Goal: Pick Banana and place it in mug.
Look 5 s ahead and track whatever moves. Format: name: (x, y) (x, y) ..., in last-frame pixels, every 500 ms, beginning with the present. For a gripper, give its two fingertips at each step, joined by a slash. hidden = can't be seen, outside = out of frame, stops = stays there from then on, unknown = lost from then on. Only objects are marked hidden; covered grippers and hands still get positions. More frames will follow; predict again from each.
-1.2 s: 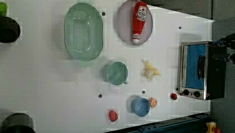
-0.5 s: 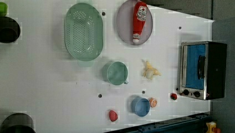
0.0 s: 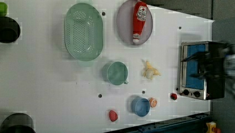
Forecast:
peeled toy banana: (151, 71) (151, 71) (151, 71) (151, 71) (153, 70) (178, 72) (200, 70) (182, 75) (141, 84) (123, 86) (117, 82)
black robot gripper: (181, 61)/(190, 76) (157, 69)/(167, 81) (150, 67)/(159, 79) (147, 67)/(155, 76) (148, 66)/(155, 71) (173, 68)/(180, 72) (194, 66)/(201, 70) (175, 71)/(182, 76) (135, 80)/(142, 84) (118, 82)/(125, 87) (114, 77)/(121, 86)

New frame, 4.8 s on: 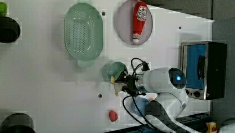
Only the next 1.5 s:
peeled toy banana: (119, 86) (116, 78) (114, 74) (114, 74)
black robot gripper: (114, 82)/(121, 87) (115, 70)/(122, 84) (139, 61)/(146, 79) (182, 53)/(187, 73)

